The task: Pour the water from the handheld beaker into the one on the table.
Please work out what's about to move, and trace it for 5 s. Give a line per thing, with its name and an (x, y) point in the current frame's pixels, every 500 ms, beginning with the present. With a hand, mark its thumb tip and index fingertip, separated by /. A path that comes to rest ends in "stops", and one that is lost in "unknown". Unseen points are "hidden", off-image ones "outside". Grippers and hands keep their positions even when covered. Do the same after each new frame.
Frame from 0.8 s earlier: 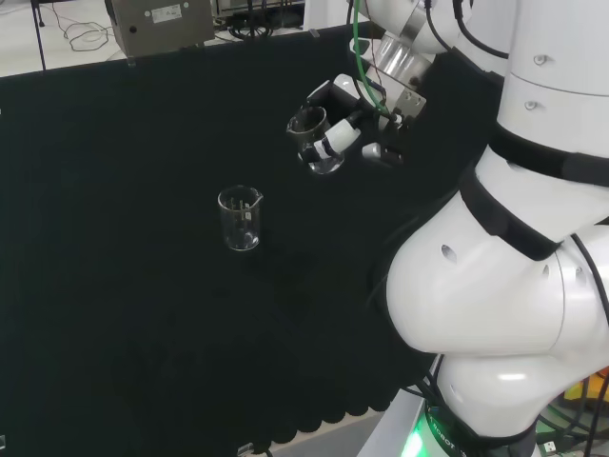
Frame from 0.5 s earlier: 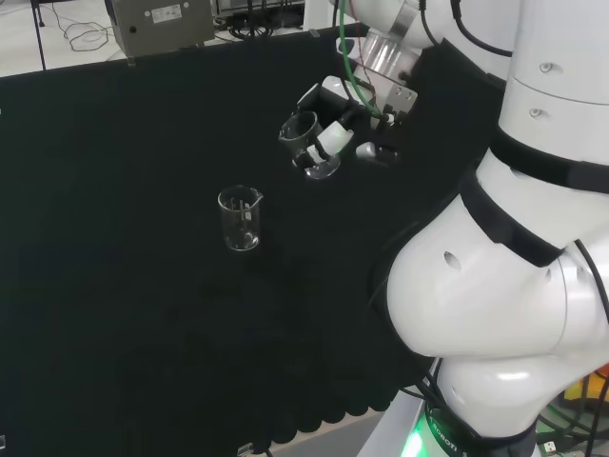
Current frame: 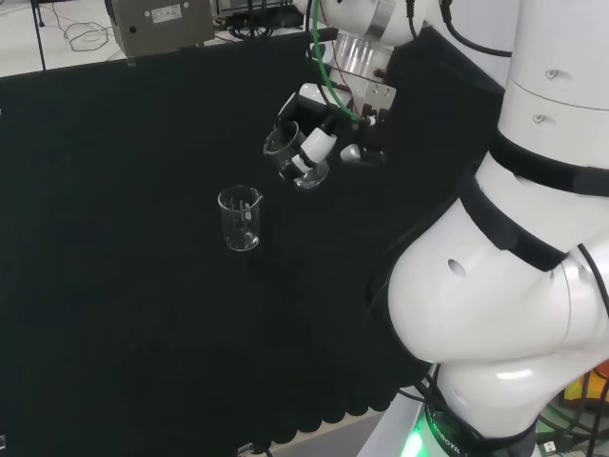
clear glass beaker: (296, 155) (292, 160) (289, 164) (283, 169) (280, 171) (279, 171) (278, 170) (277, 171) (274, 171) (271, 171) (268, 171)
black and white robot hand: (286, 174)/(278, 132) (284, 180)/(271, 140) (281, 185)/(265, 148) (276, 191)/(258, 155) (275, 193)/(256, 158) (274, 193)/(254, 159) (273, 192)/(253, 160) (271, 193)/(252, 161) (268, 193)/(250, 161) (265, 193)/(247, 161) (262, 193)/(245, 162)

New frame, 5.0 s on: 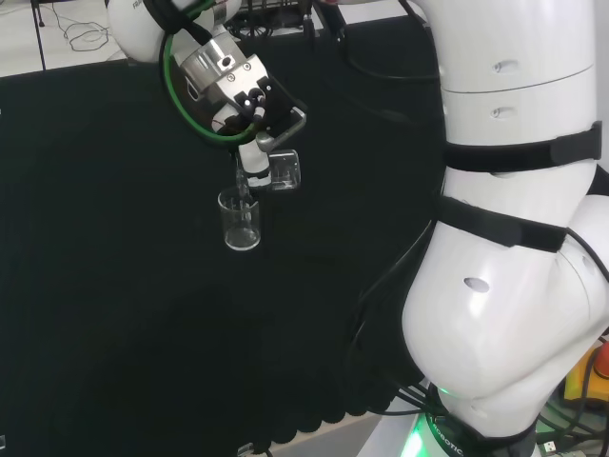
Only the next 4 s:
clear glass beaker: (268, 171) (266, 169) (265, 167) (265, 166) (262, 166) (261, 167) (263, 165) (261, 163) (265, 158)
black and white robot hand: (262, 193)/(245, 162) (260, 191)/(243, 160) (259, 189)/(241, 158) (258, 189)/(240, 157) (256, 189)/(238, 158) (254, 189)/(236, 158) (255, 188)/(238, 156) (254, 186)/(236, 152) (258, 182)/(239, 146)

